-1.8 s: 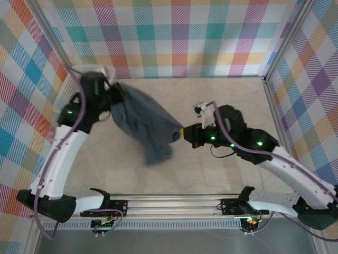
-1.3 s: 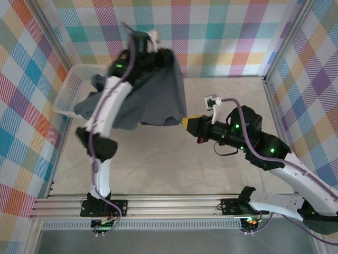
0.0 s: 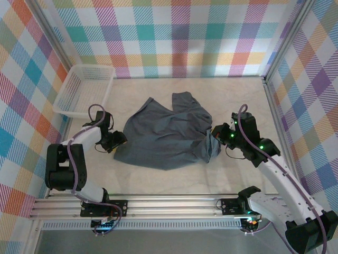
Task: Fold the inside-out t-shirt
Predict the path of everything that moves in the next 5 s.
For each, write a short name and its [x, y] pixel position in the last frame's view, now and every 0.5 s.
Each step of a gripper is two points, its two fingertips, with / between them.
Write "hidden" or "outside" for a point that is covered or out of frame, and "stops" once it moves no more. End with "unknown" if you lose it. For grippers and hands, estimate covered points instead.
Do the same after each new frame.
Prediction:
blue-grey t-shirt: [168, 134] [168, 134] [168, 134] [168, 134] [168, 134] [168, 134] [169, 132] [170, 124] [172, 112] [179, 106] [182, 115]
robot's left gripper: [116, 148]/[124, 142] [121, 146]/[124, 144] [117, 147]/[125, 142] [122, 146]/[125, 143] [121, 144]/[123, 143] [118, 147]/[123, 143] [121, 145]/[121, 145] [85, 77]/[86, 77] [54, 79]/[54, 79] [58, 64]/[59, 64] [28, 55]/[28, 55]
robot's right gripper: [213, 131]/[213, 131] [213, 131]/[213, 131] [212, 131]/[212, 131] [212, 131]/[212, 131] [212, 131]/[212, 131] [212, 131]/[212, 131] [212, 131]/[212, 131] [247, 65]/[247, 65] [283, 41]/[283, 41] [284, 28]/[284, 28] [334, 20]/[334, 20]

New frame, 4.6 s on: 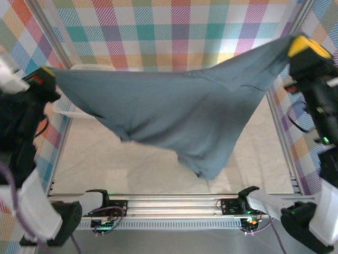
blue-grey t-shirt: [181, 105] [182, 117] [184, 130] [185, 140] [185, 140] [185, 137] [180, 129] [180, 129] [180, 127] [180, 126] [180, 122]
robot's left gripper: [44, 68]/[44, 68] [46, 43]/[46, 42] [108, 58]/[115, 54] [126, 75]/[134, 70] [140, 131]/[149, 129] [140, 115]/[148, 111] [133, 104]/[142, 98] [123, 129]/[134, 124] [124, 144]/[132, 143] [129, 142]/[135, 141] [120, 126]/[120, 126]
robot's right gripper: [300, 37]/[300, 37] [306, 2]/[306, 2] [225, 21]/[231, 25] [215, 38]/[221, 43] [228, 155]/[235, 162] [224, 165]/[230, 171] [221, 140]/[227, 145] [222, 161]/[224, 163] [223, 151]/[223, 151] [223, 150]/[223, 150] [240, 140]/[240, 140]

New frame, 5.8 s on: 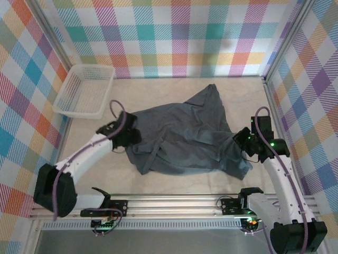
blue-grey t-shirt: [186, 137] [185, 137] [185, 137] [185, 137] [185, 137] [184, 132] [177, 127] stops
robot's left gripper: [130, 139]/[137, 137] [148, 155]/[156, 156] [152, 151]/[160, 152] [149, 150]/[153, 151] [147, 152]/[150, 152] [133, 138]/[133, 138] [115, 133]/[115, 133] stops
robot's right gripper: [238, 139]/[238, 139] [237, 137]/[237, 137] [237, 137]/[237, 137] [237, 137]/[237, 137] [237, 137]/[237, 137] [234, 137]/[234, 137] [223, 124]/[227, 128] [223, 152]/[228, 155] [221, 155]/[224, 156] [224, 155]/[224, 155] [231, 139]/[231, 139]

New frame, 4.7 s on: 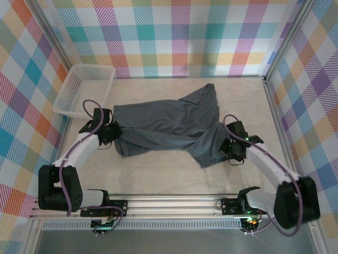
blue-grey t-shirt: [175, 126] [175, 126] [176, 126] [176, 126] [176, 126] [168, 125] [155, 123] [141, 120] [135, 119] stops
robot's left gripper: [117, 133]/[117, 133] [116, 131]/[116, 131] [117, 131]/[118, 131] [118, 131]/[118, 131] [118, 131]/[118, 131] [115, 127]/[115, 127] [78, 33]/[78, 33] [102, 73]/[102, 73] [92, 95]/[93, 95] [93, 98]/[94, 98] [94, 99]/[94, 99]
robot's right gripper: [226, 152]/[226, 152] [231, 137]/[231, 137] [238, 159]/[238, 159] [235, 158]/[241, 163] [236, 158]/[238, 160] [241, 140]/[242, 140] [276, 21]/[276, 21] [186, 92]/[187, 93] [132, 161]/[137, 158] [121, 157]/[128, 152] [123, 157]/[126, 155]

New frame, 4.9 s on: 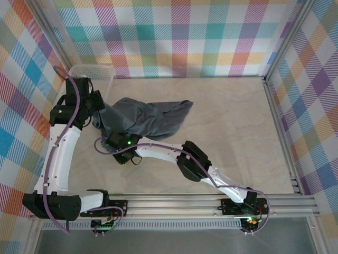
blue-grey t-shirt: [137, 120] [140, 122] [154, 109] [168, 84] [191, 60] [186, 90] [180, 119] [180, 128] stops
robot's left gripper: [94, 99]/[94, 99] [92, 100]/[93, 100] [86, 68]/[87, 68] [102, 32]/[103, 32] [82, 11]/[82, 11] [116, 114]/[116, 114] [103, 141]/[106, 139] [118, 129]/[124, 125] [128, 119]/[130, 118] [127, 114]/[132, 110] [116, 116]/[124, 110]
robot's right gripper: [121, 159]/[125, 155] [145, 155]/[145, 155] [237, 58]/[237, 58] [239, 4]/[239, 4] outside [210, 97]/[211, 97] [239, 138]/[241, 141] [223, 124]/[226, 128] [217, 136]/[218, 137] [224, 134]/[227, 137] [229, 156]/[233, 161]

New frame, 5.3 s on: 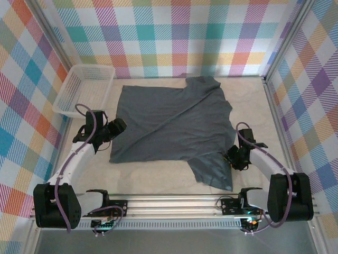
blue-grey t-shirt: [180, 127] [181, 127] [182, 127] [182, 127] [182, 127] [182, 127] [185, 133] [184, 128] [184, 122] stops
robot's left gripper: [115, 131]/[123, 125] [107, 139]/[117, 131] [111, 163]/[117, 158] [116, 164]/[121, 159] [113, 167]/[117, 163] [115, 169]/[118, 166] [111, 164]/[111, 164] [113, 145]/[113, 145] [116, 138]/[116, 138] [113, 135]/[119, 131] [128, 140]/[135, 137]
robot's right gripper: [226, 158]/[230, 163] [235, 155]/[235, 155] [237, 154]/[237, 154] [237, 154]/[237, 154] [237, 154]/[237, 154] [237, 155]/[237, 155] [242, 163]/[242, 163] [241, 145]/[241, 145] [240, 136]/[240, 136] [238, 139]/[244, 145] [238, 165]/[238, 165]

